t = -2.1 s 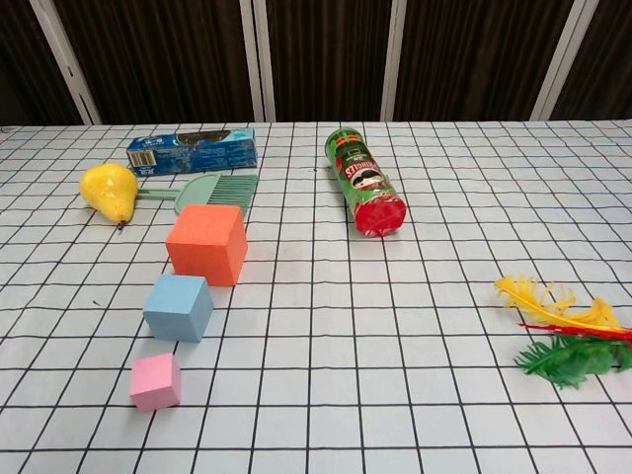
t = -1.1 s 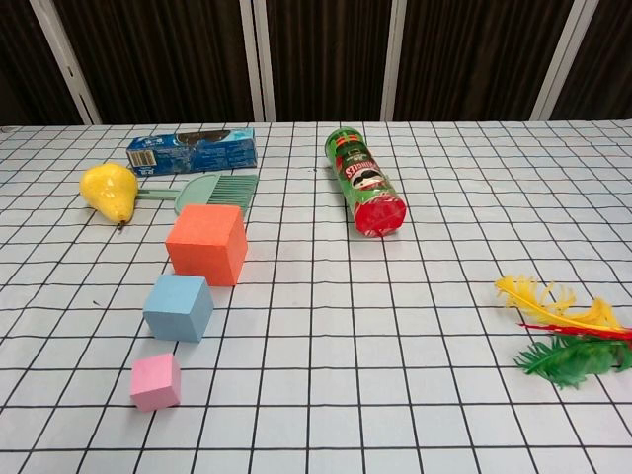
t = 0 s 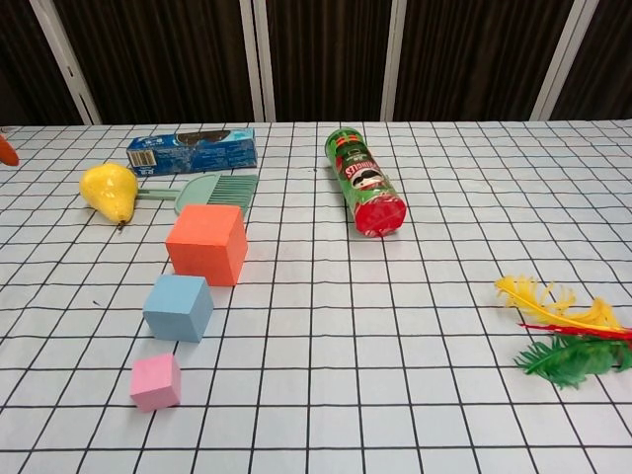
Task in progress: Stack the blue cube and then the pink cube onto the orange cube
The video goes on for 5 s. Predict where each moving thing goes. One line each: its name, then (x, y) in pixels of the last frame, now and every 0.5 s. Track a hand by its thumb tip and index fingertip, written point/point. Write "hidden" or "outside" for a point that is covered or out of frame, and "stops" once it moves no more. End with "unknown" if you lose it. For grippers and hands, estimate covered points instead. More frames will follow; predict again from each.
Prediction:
blue cube: (179, 308) (179, 308) (179, 308) (179, 308) (179, 308) (181, 310) (182, 286) (171, 216) (180, 191) (189, 198) (193, 205)
silver robot hand: (0, 232)/(15, 163) (70, 292)/(104, 225) (120, 318)/(150, 254) (140, 317)/(165, 256) (152, 320)/(176, 264) (167, 326)/(186, 277) (169, 303)/(185, 253) (160, 234)/(174, 182) (170, 205)/(181, 160) (181, 210)/(192, 168) (186, 217)/(198, 175)

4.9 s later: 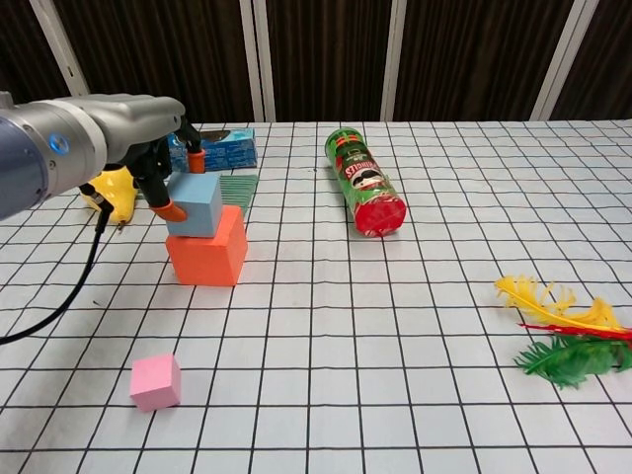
pink cube: (156, 382) (156, 382) (156, 382) (156, 382) (156, 382) (156, 382) (157, 381) (159, 365) (155, 365) stops
silver robot hand: (185, 216)/(197, 175) (190, 219)/(203, 176) (180, 223)/(209, 147) (83, 262)/(131, 183) (55, 363)/(114, 277) (105, 416)/(157, 323) (146, 406)/(189, 315) (147, 378)/(188, 293) (134, 384)/(176, 307) (127, 393)/(163, 325) (139, 386)/(162, 338)

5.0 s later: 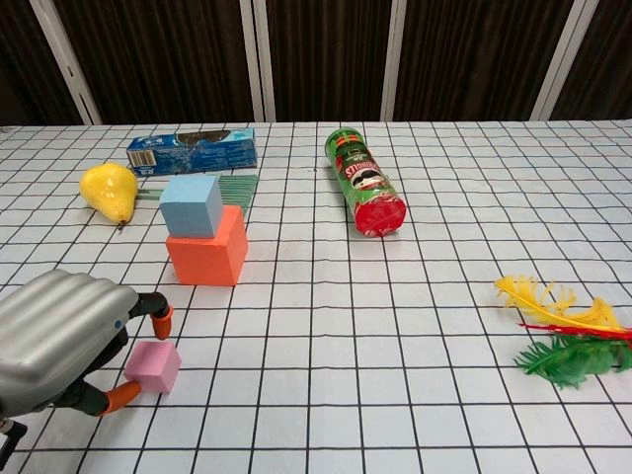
pink cube: (152, 367) (151, 365) (152, 369) (160, 281) (155, 176) (147, 126) (163, 144) (186, 158) (182, 165) (181, 169) (181, 172)
silver robot hand: (139, 386)/(162, 338) (139, 383)/(160, 338) (141, 387)/(159, 346) (149, 304)/(163, 254) (148, 195)/(155, 149) (144, 141)/(147, 104) (158, 157)/(164, 123) (181, 173)/(188, 136) (176, 179)/(184, 144) (175, 182)/(184, 148) (176, 185)/(184, 151)

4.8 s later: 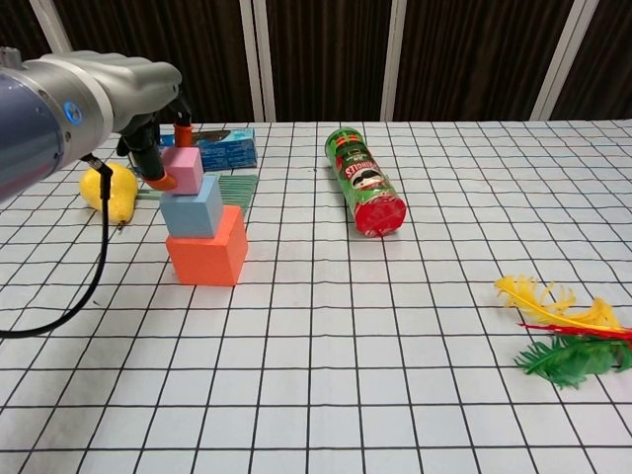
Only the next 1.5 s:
silver robot hand: (176, 184)/(184, 150) (176, 187)/(184, 153) (175, 184)/(187, 148) (168, 171)/(194, 104)

